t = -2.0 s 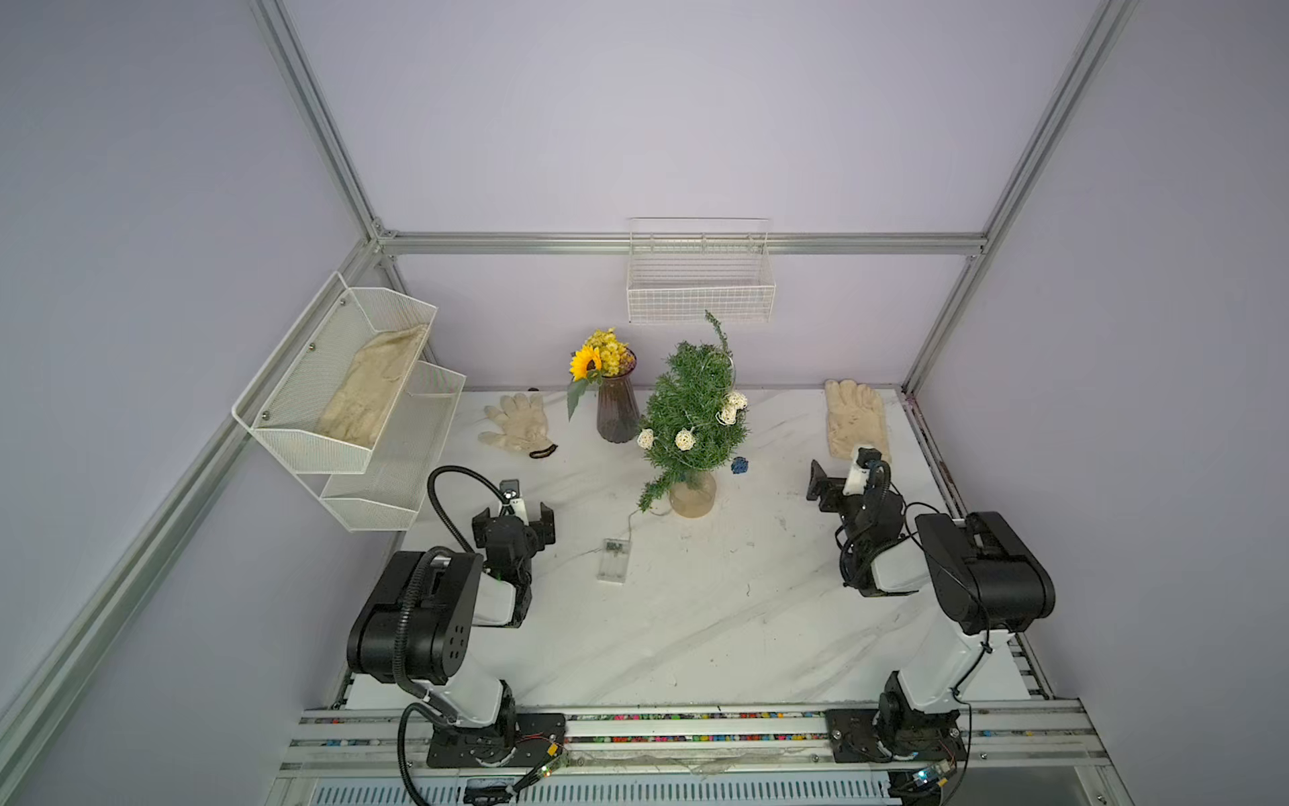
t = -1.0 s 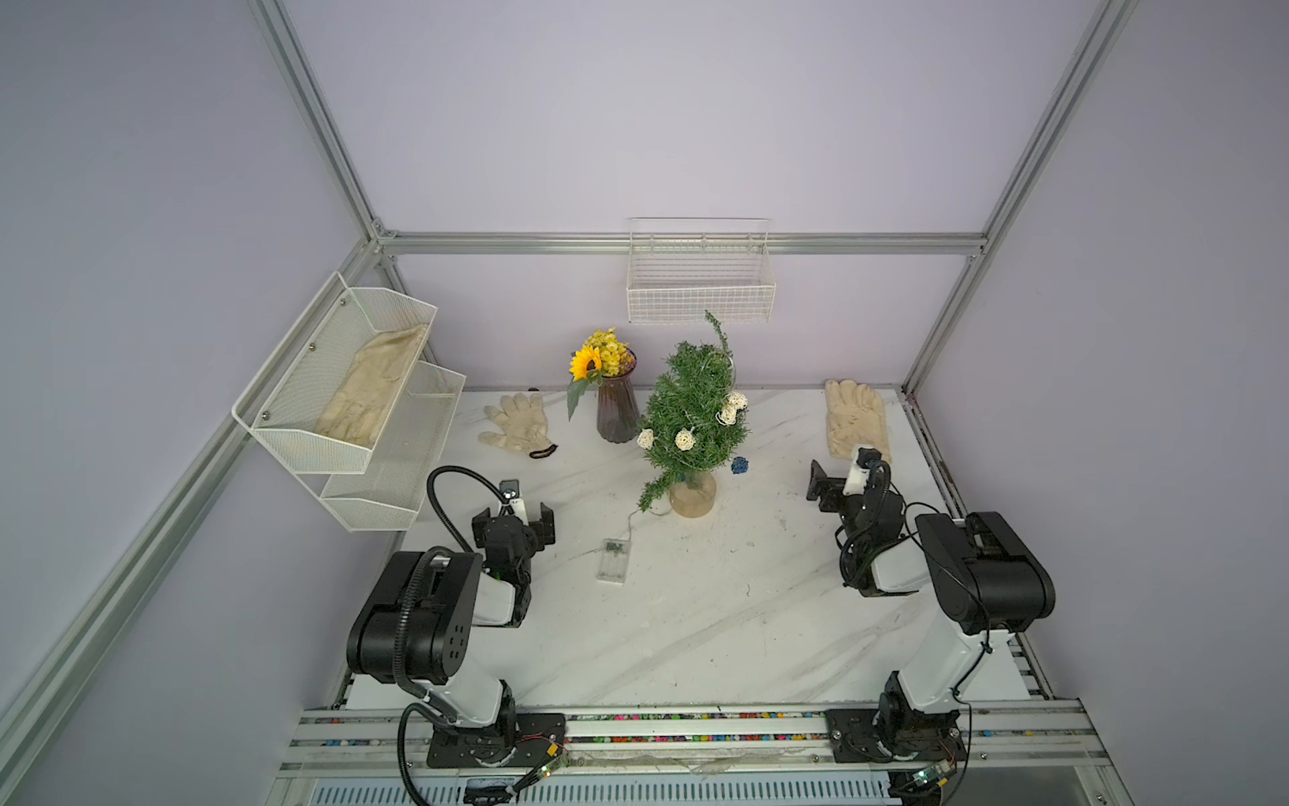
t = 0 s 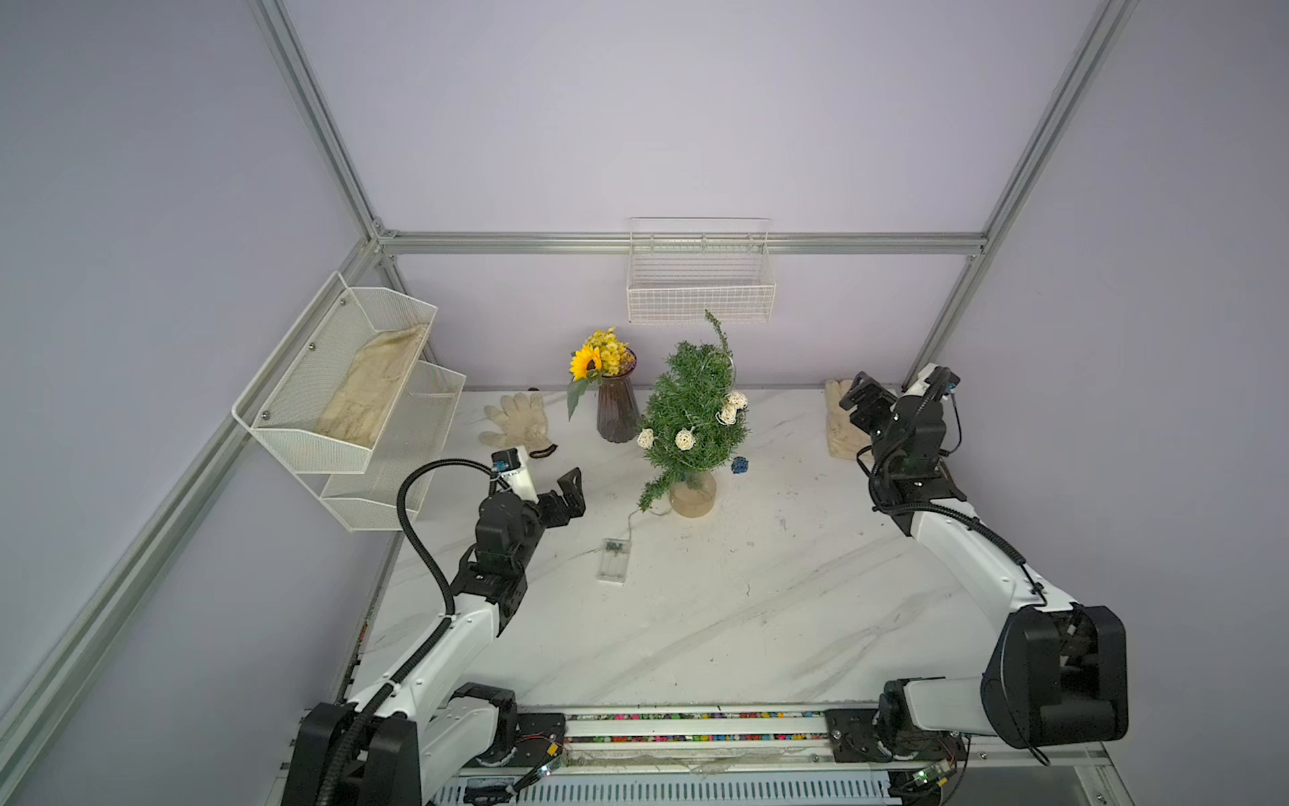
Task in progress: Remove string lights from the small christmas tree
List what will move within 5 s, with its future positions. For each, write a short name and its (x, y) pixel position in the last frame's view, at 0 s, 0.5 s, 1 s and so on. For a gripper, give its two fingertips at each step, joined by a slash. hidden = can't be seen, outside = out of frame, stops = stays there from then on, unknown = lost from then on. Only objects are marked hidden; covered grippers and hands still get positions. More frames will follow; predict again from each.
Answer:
robot's left gripper: (532, 479)/(578, 471) (538, 511)/(582, 497) (497, 541)/(534, 508) (501, 554)/(539, 520) stops
robot's right gripper: (863, 376)/(902, 404) (818, 395)/(838, 411) (742, 383)/(748, 382) (721, 382)/(727, 381) (731, 379)/(745, 377) (723, 382)/(736, 380) (733, 379)/(734, 379) (732, 349)/(733, 349) (676, 353)/(677, 353) (709, 388)/(710, 388) (779, 371)/(780, 371)

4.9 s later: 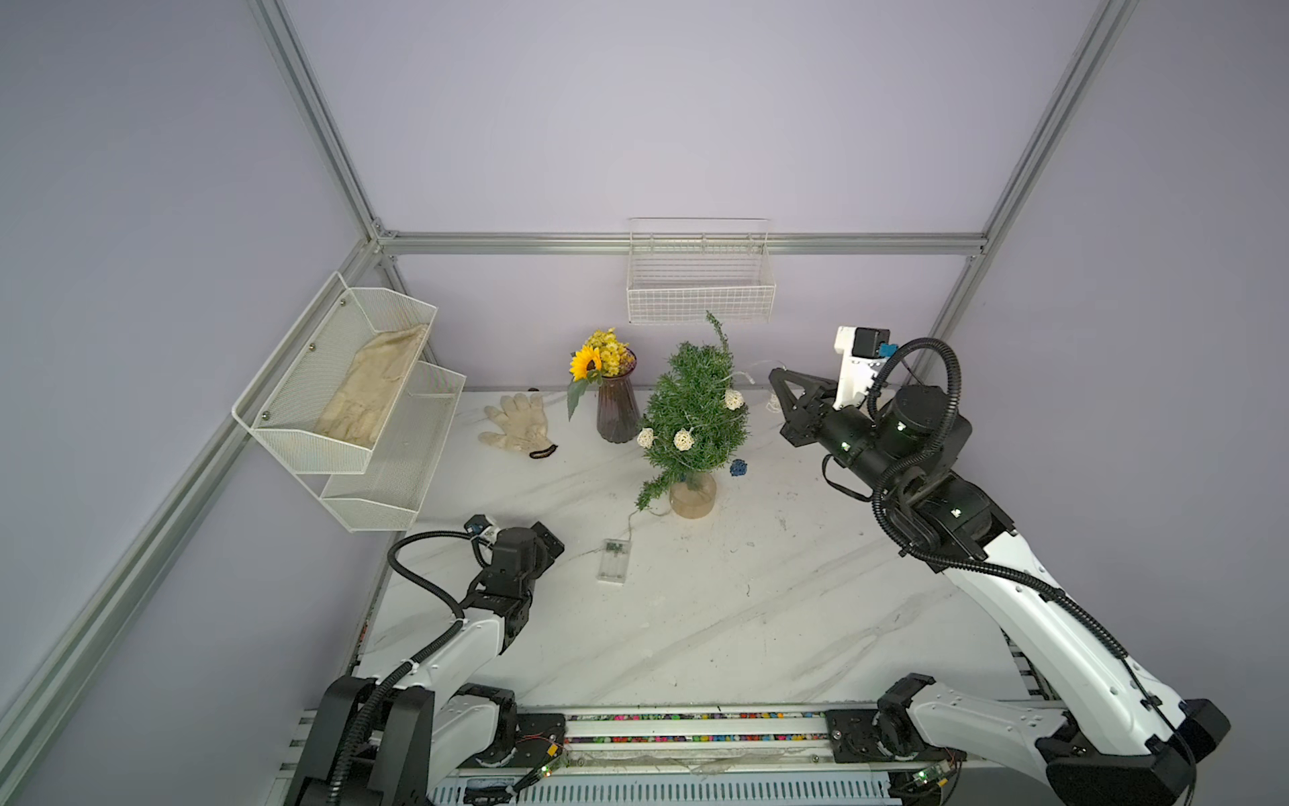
robot's right gripper: (771, 374)/(772, 374) (739, 384)/(741, 384) (738, 414)/(739, 414) (792, 398)/(793, 398) (749, 410)/(750, 410) (737, 420)/(739, 421) (726, 422)/(730, 425) (715, 423)/(722, 428) (705, 428)/(714, 433) (710, 429)/(713, 430) (726, 421)/(727, 421)

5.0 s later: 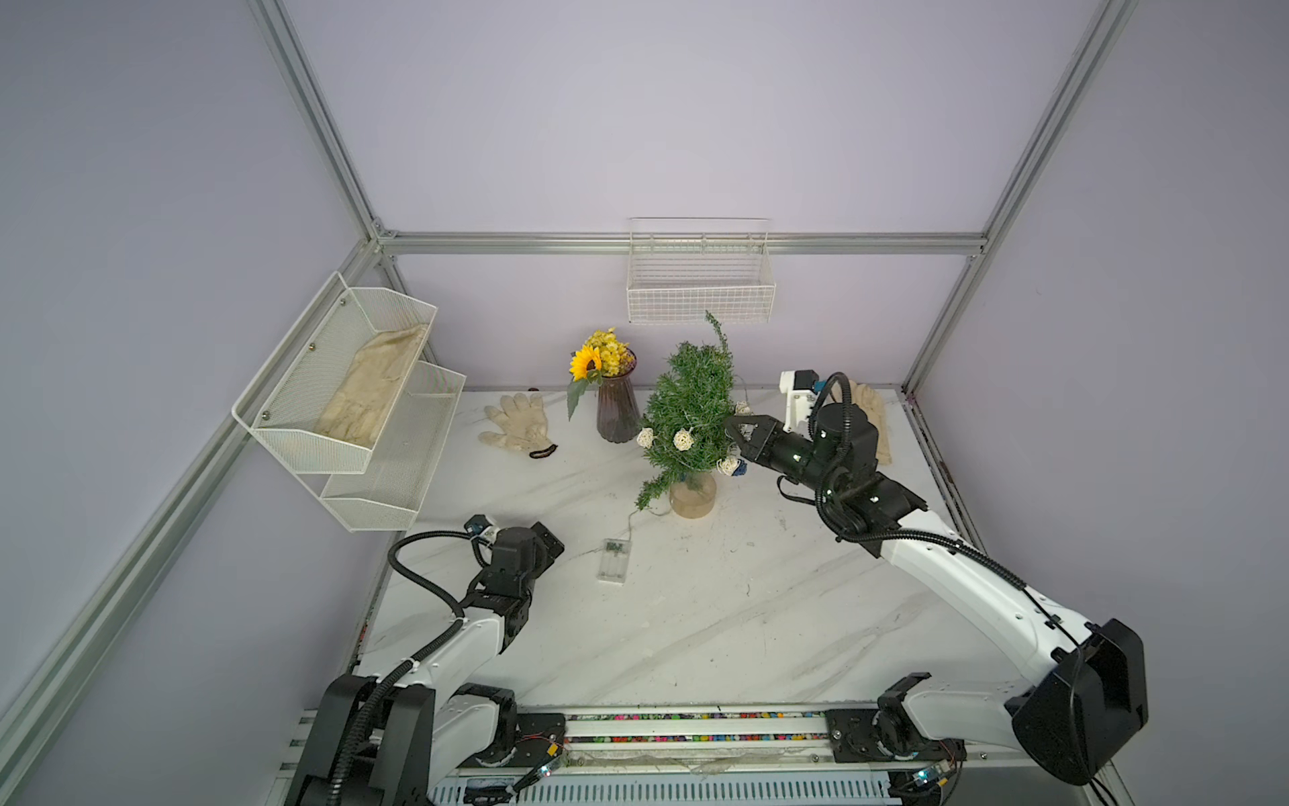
string lights with rattan balls: (689, 449) (703, 433) (691, 415) (676, 403) (669, 399) (663, 395) (675, 388) (679, 381) (659, 397) (670, 440) (698, 484)
robot's left gripper: (508, 562)/(545, 529) (508, 562)/(545, 529) (508, 560)/(545, 527) (509, 561)/(546, 528) (509, 561)/(546, 528) (509, 561)/(546, 528) (509, 560)/(546, 527) (509, 561)/(546, 528) (510, 562)/(547, 529) (516, 554)/(552, 525) (562, 531)/(592, 517)
robot's right gripper: (726, 421)/(727, 421) (773, 350)/(774, 351) (721, 270)/(722, 271) (675, 247)/(675, 247) (621, 264)/(621, 264) (635, 240)/(635, 239) (662, 223)/(663, 222) (672, 199)/(673, 199) (623, 246)/(624, 245) (643, 353)/(644, 352) (774, 459)/(775, 458)

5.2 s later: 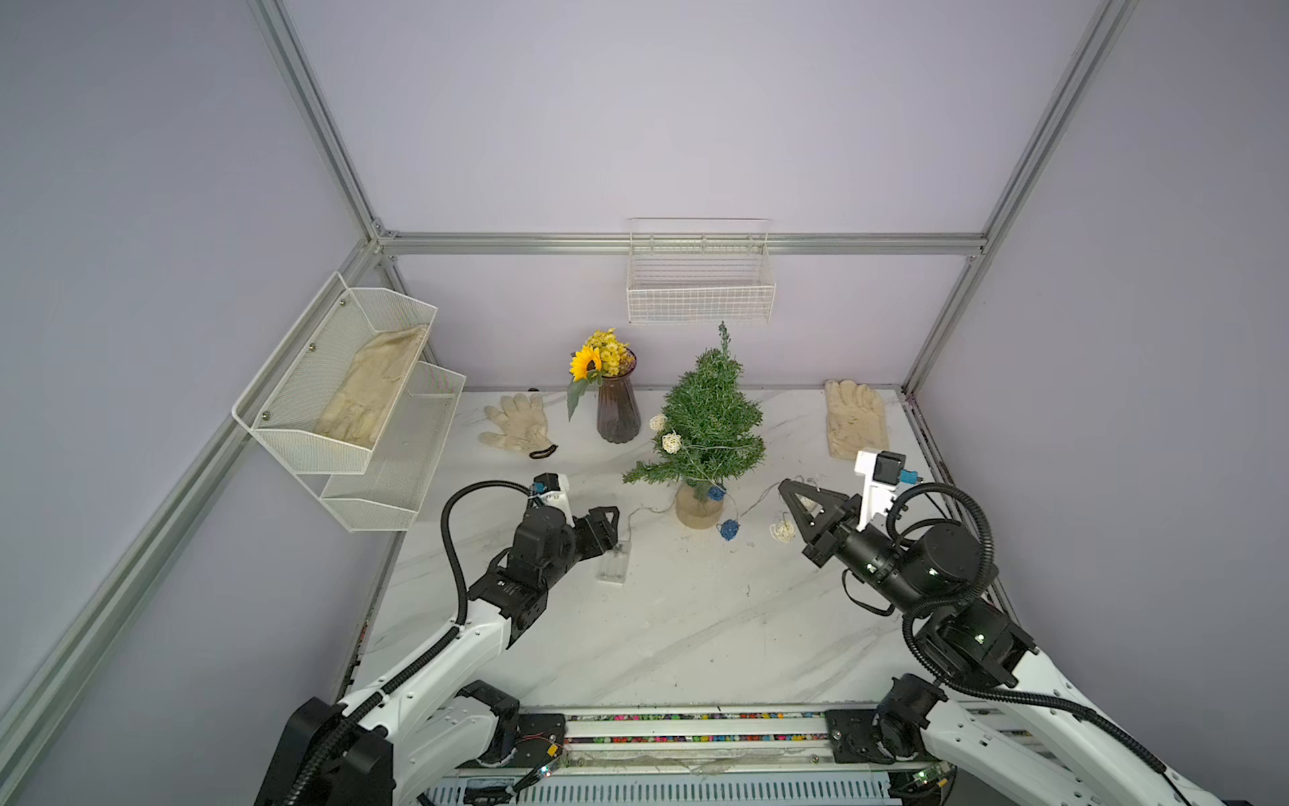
string lights with rattan balls: (713, 502) (699, 512) (696, 516) (695, 516) (695, 516) (695, 516) (694, 515) (692, 511) (691, 499) (693, 510) (699, 530)
robot's left gripper: (587, 520)/(618, 510) (662, 503)/(690, 505) (678, 506)/(705, 508) (688, 492)/(709, 499) (683, 503)/(703, 512) (679, 500)/(705, 513) (679, 499)/(705, 513) (687, 489)/(700, 496) (685, 474)/(686, 474) (702, 494)/(704, 495) (728, 542)/(729, 543)
robot's right gripper: (779, 485)/(780, 484) (745, 518)/(746, 518) (741, 529)/(742, 528) (741, 528)/(742, 527) (737, 530)/(738, 529) (737, 528)/(738, 528) (736, 528)/(737, 528) (735, 530)/(736, 529) (733, 526)/(734, 525) (728, 527)/(729, 527) (731, 516)/(732, 516)

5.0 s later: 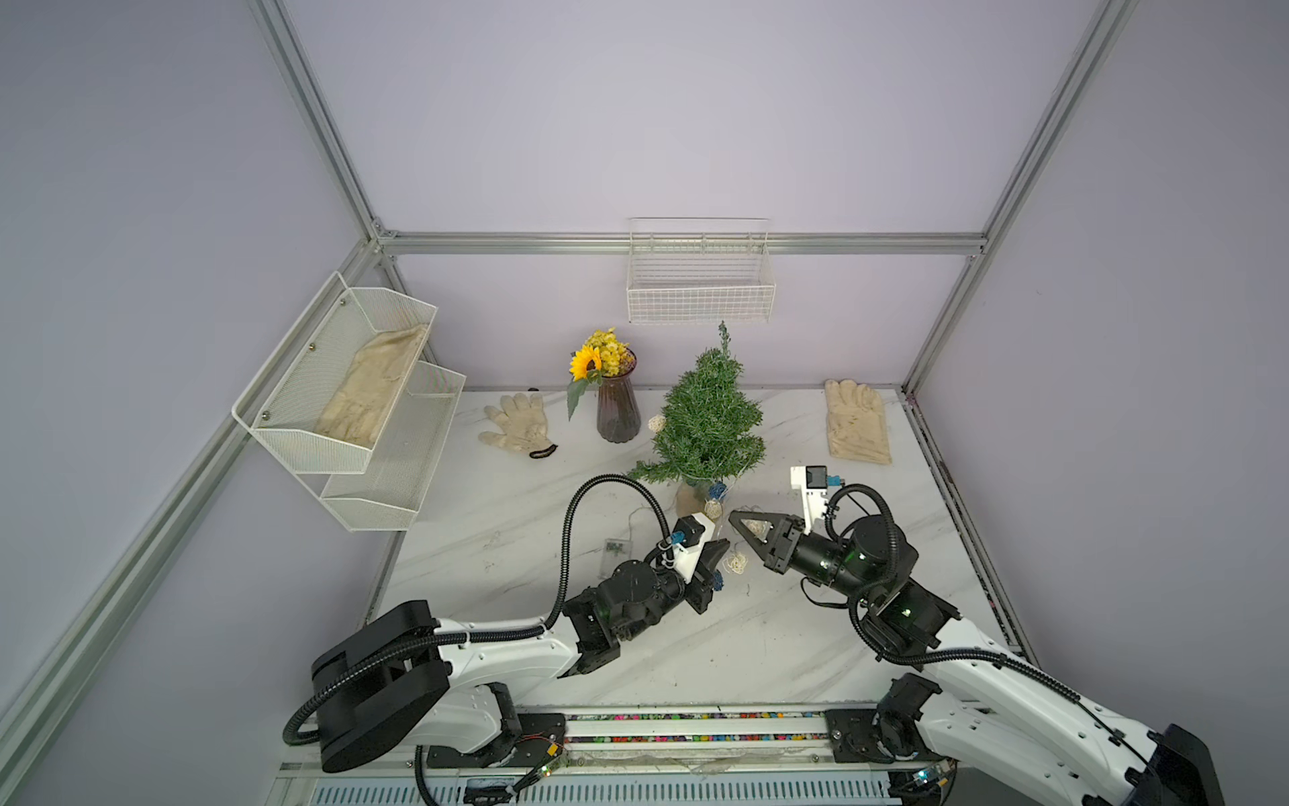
string lights with rattan balls: (699, 530) (699, 528) (699, 530) (699, 525) (713, 513) (734, 502) (737, 494) (740, 485) (742, 484) (756, 484) (777, 484)
robot's left gripper: (728, 542)/(729, 543) (729, 546)/(730, 547) (730, 546)/(732, 547) (731, 545)/(732, 546) (688, 519)/(720, 533) (636, 529)/(668, 527) (637, 540)/(670, 533) (649, 517)/(679, 504) (662, 496)/(688, 483) stops
robot's right gripper: (731, 516)/(732, 516) (725, 512)/(726, 512) (712, 522)/(717, 526) (714, 520)/(714, 521) (745, 507)/(746, 508) (779, 465)/(780, 465) (784, 437)/(786, 438) (781, 439)/(782, 439) (780, 447)/(782, 447) (794, 445)/(795, 445) (830, 465)/(831, 466)

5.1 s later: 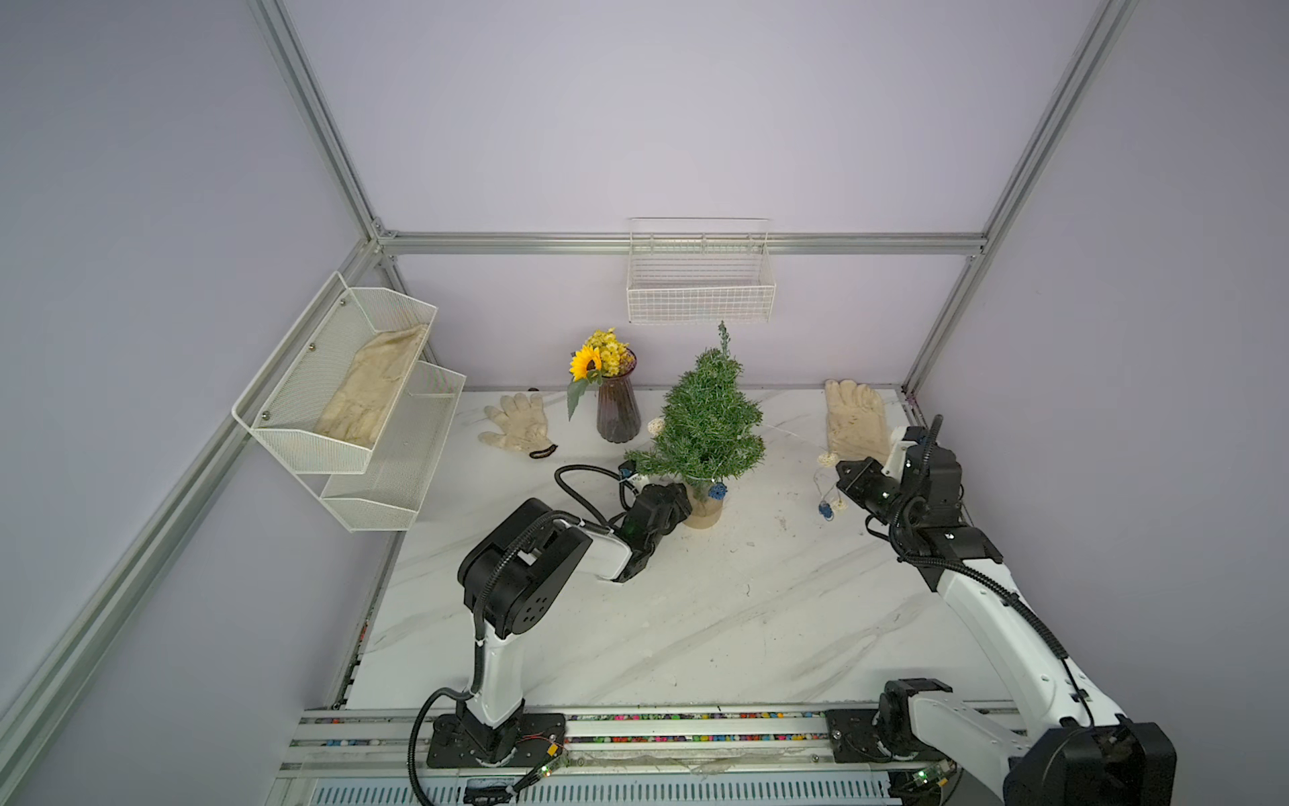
string lights with rattan balls: (779, 484) (776, 450) (737, 405) (688, 376) (658, 363) (652, 358) (648, 358) (632, 368) (653, 393) (691, 440) (763, 455)
robot's right gripper: (839, 464)/(840, 465) (847, 411)/(848, 412) (785, 317)/(786, 318) (702, 257)/(702, 258) (641, 253)/(642, 254) (647, 232)/(648, 232) (630, 234)/(630, 234) (610, 248)/(611, 248) (615, 268)/(615, 268) (685, 361)/(686, 360) (870, 387)/(871, 387)

